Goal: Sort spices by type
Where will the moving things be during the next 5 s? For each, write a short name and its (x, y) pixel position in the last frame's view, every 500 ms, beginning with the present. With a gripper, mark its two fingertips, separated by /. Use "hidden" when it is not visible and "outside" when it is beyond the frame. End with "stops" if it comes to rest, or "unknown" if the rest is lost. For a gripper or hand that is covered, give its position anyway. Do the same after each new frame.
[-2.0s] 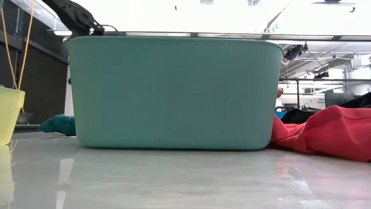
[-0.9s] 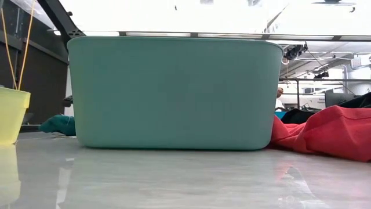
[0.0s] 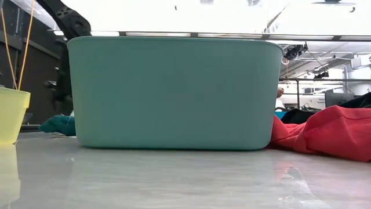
brown spice packet with white label: hidden hidden hidden (49, 134) (44, 135) (44, 135) (45, 134) (52, 126) (58, 118) hidden hidden
robot's left gripper: (62, 115)/(62, 115) (89, 99)/(89, 99) (81, 121)/(81, 121) (65, 123)/(65, 123) (70, 102)/(70, 102) (75, 96)/(82, 95) (61, 108)/(76, 111) (44, 120)/(59, 126) (51, 122)/(52, 123) (72, 66)/(72, 66) outside

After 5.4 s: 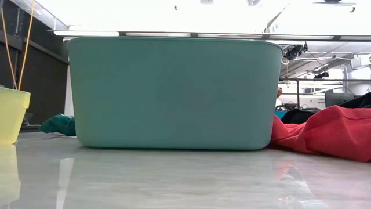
robot's left gripper: outside outside outside outside outside outside outside (144, 3)/(144, 3) (142, 1)/(142, 1) (137, 0)/(137, 0) (137, 0)/(137, 0)
robot's right gripper: outside outside outside outside outside outside outside/(285, 5) outside outside outside outside

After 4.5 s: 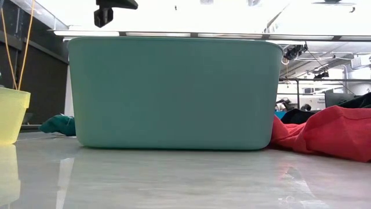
robot's left gripper: (137, 0)/(137, 0) (137, 0)/(137, 0) outside outside outside outside outside outside (41, 1)/(41, 1) outside outside

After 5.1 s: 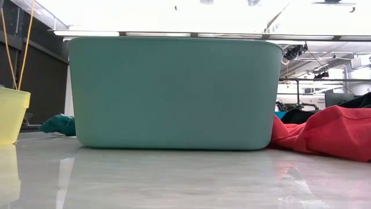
robot's left gripper: outside outside (94, 2)/(94, 1) (120, 14)/(120, 14) (115, 25)/(115, 25) (112, 19)/(112, 19) (103, 54)/(103, 54) (95, 51)/(95, 51) stops
robot's right gripper: outside outside (252, 25)/(256, 33) (243, 40)/(243, 41) (247, 46)/(247, 46) (244, 52)/(244, 52) (246, 42)/(246, 42) (247, 45)/(247, 45) (271, 34)/(271, 34) (281, 48)/(281, 48) (291, 83)/(291, 83)

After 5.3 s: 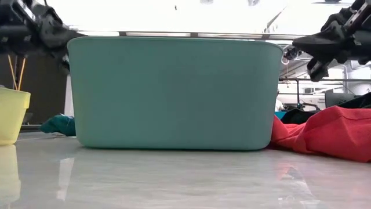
robot's right gripper: (293, 43)/(293, 43) (294, 48)/(294, 48) stops

